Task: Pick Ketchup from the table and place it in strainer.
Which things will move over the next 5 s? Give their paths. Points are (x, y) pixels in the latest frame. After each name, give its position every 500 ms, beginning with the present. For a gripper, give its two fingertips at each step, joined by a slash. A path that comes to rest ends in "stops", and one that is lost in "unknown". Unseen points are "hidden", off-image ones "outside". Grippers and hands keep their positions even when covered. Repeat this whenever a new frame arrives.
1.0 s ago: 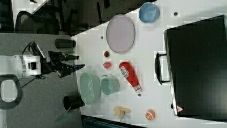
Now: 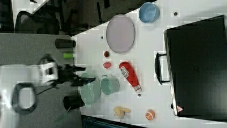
red ketchup bottle: (130, 76) (130, 76) (130, 75) (129, 75) (128, 75) (121, 74) (102, 78) (85, 86) (80, 90) (88, 89) (89, 88)
black robot gripper: (86, 69)/(95, 79) (108, 72)/(114, 76) (121, 73)/(127, 73) (124, 72)/(129, 72) (126, 72)/(132, 71) (120, 71)/(126, 70) (102, 75)/(108, 74) (84, 84)/(90, 83) (78, 88)/(83, 88) (84, 89)/(88, 90) (75, 84)/(81, 88)

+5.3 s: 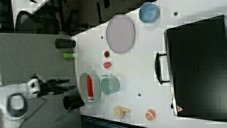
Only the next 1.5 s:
black robot gripper: (70, 81)/(76, 87) (74, 77)/(80, 87) (78, 73)/(85, 87) (82, 70)/(89, 87)

